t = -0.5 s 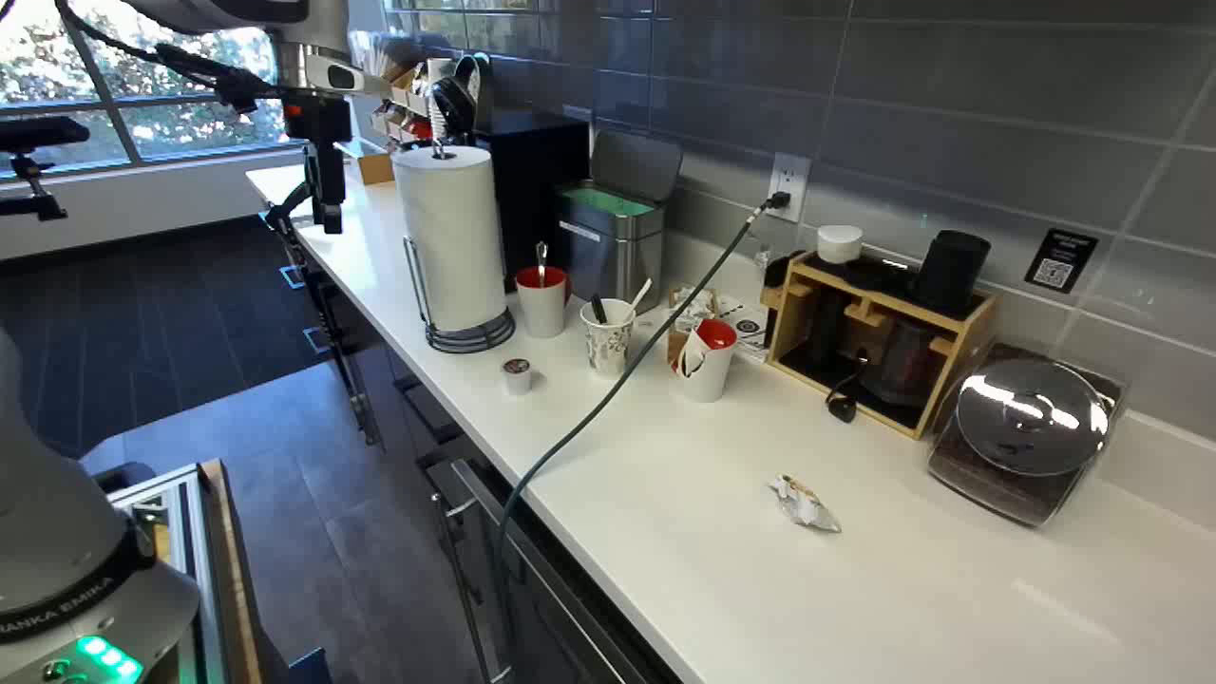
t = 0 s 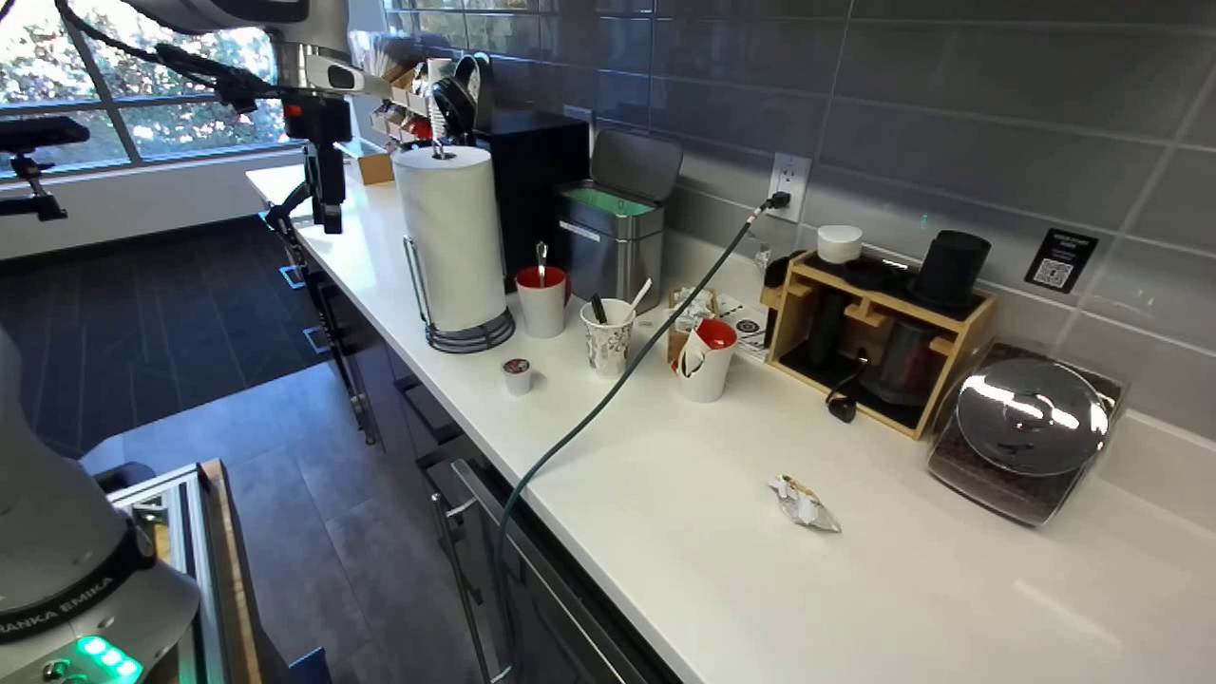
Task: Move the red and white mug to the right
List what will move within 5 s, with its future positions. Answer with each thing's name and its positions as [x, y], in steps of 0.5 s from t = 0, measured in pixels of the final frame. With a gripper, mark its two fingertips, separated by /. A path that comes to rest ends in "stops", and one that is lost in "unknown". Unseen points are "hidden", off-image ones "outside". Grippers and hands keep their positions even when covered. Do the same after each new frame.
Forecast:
gripper: [337, 235]/[326, 227] [344, 234]/[333, 225] [444, 237]/[416, 217] [478, 237]/[460, 205] [487, 245]/[473, 210] [526, 269]/[521, 228] [532, 279]/[534, 241] [539, 277]/[540, 239] [543, 293]/[542, 257] [551, 305]/[551, 271] [561, 310]/[563, 286]

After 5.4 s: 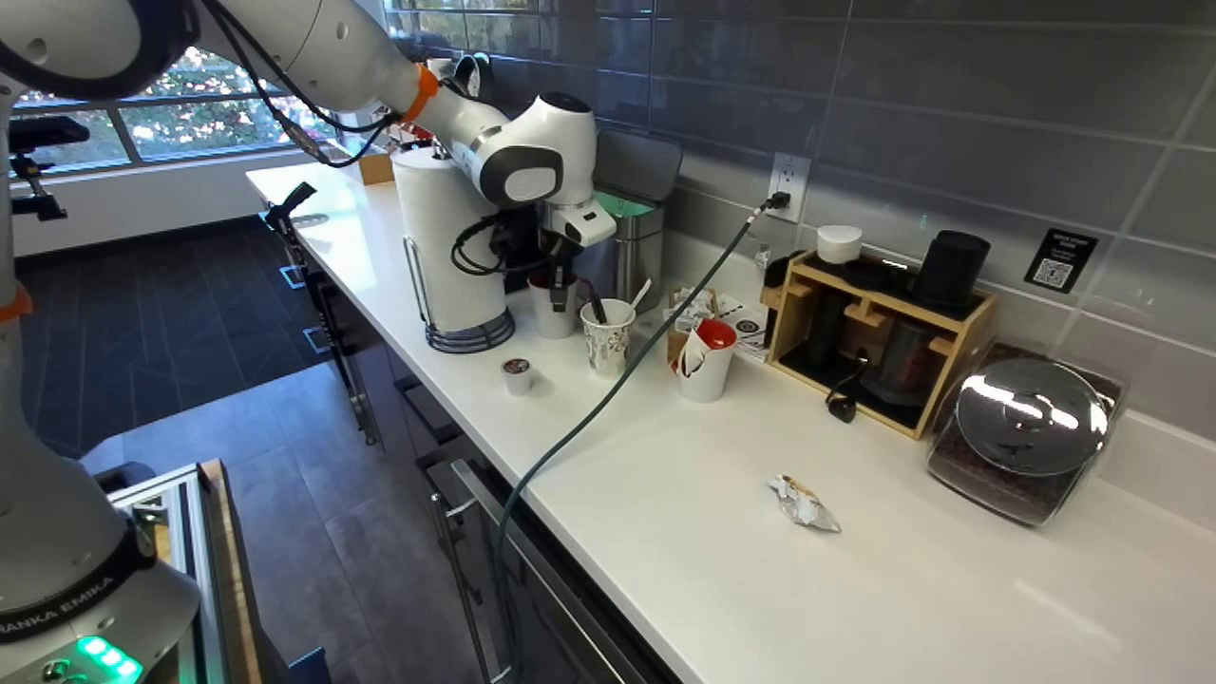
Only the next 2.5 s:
red and white mug: [555, 304] [556, 300] [549, 270] [553, 220] [574, 236] [568, 262]
gripper: [560, 312]/[561, 300] [552, 308]/[552, 305] [544, 279]/[544, 276] [543, 230]/[544, 226] [551, 249]/[554, 244] [539, 278]/[543, 274]

